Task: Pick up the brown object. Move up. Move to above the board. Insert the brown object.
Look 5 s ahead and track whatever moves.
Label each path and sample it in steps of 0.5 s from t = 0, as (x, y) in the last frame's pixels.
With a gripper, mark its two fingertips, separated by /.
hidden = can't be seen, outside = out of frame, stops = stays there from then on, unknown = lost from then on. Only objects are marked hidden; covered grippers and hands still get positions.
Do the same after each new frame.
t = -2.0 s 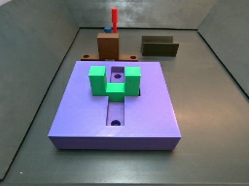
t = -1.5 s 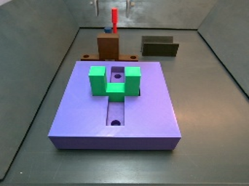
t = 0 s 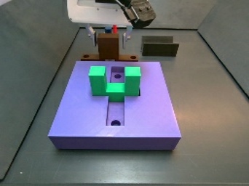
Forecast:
brown T-shaped block: (109, 52) (109, 52) (109, 52) (109, 51) (109, 49) (110, 50) (110, 49) (108, 30) (106, 0) hidden hidden
gripper: (123, 47)/(96, 45) (123, 48)/(96, 46) (123, 48)/(96, 46) (117, 47)/(101, 46) (115, 45)/(103, 44) (115, 46)/(103, 46) (116, 46)/(103, 46) (115, 30)/(102, 29) outside outside outside

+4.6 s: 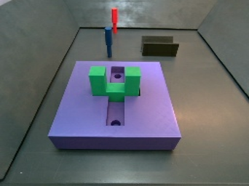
brown T-shaped block: hidden hidden hidden (134, 0) (142, 0) (155, 8) (149, 30) (144, 52) (138, 59) (118, 52) (117, 59)
gripper: outside outside outside outside outside outside (153, 4)/outside (145, 39)/(143, 29) (140, 47)/(141, 38) (118, 37)/(122, 28) (117, 44)/(120, 34)

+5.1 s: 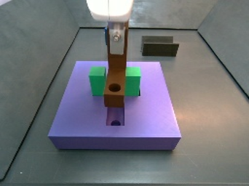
brown T-shaped block: (117, 60) (119, 71) (121, 72) (114, 76) (111, 80) (113, 79) (115, 78) (118, 83) (116, 86) (114, 91) (114, 91)
gripper: (117, 46)/(119, 36) (119, 59)/(121, 49) (121, 61)/(121, 50) (113, 64)/(115, 54) (111, 69)/(112, 58) (114, 68)/(115, 58) (115, 68)/(117, 57) (118, 71)/(119, 61) (110, 76)/(111, 64) (108, 80)/(110, 69) (110, 80)/(112, 69)

